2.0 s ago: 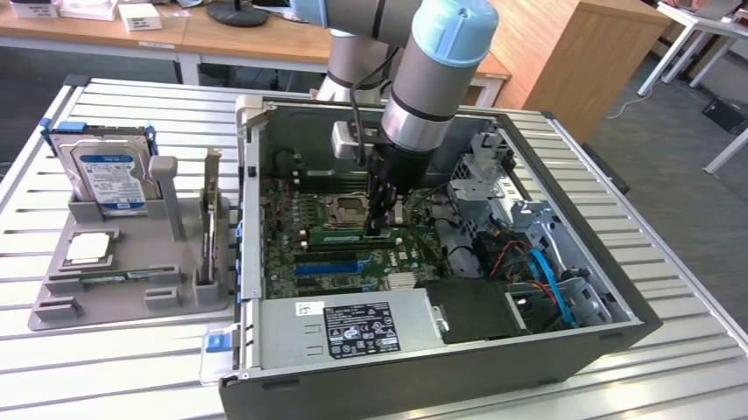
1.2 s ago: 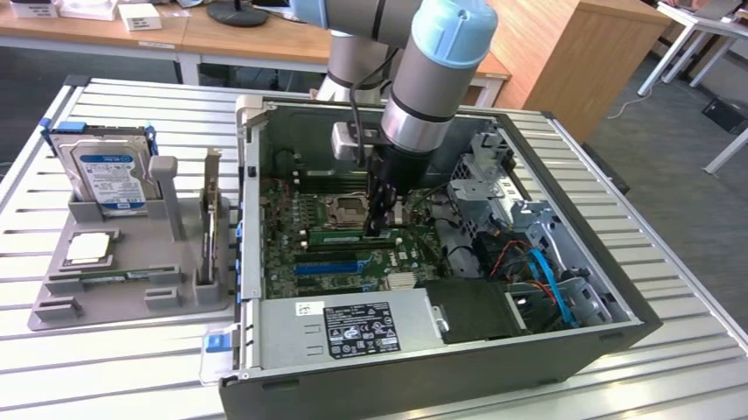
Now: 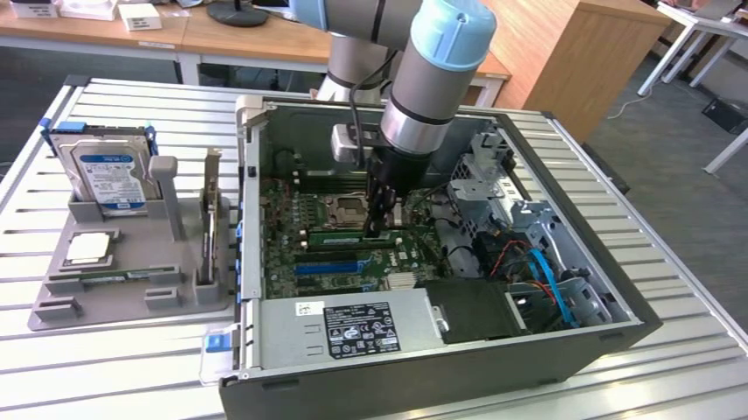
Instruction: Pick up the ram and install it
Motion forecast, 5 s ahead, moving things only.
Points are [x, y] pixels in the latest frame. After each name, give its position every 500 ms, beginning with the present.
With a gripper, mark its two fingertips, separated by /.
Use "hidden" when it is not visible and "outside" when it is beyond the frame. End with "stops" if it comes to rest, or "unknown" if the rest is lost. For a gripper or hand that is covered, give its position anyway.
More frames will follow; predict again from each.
gripper: [399, 237]/[399, 238] [399, 237]/[399, 239] [399, 235]/[399, 240] [399, 233]/[400, 238] [400, 226]/[401, 231] stops

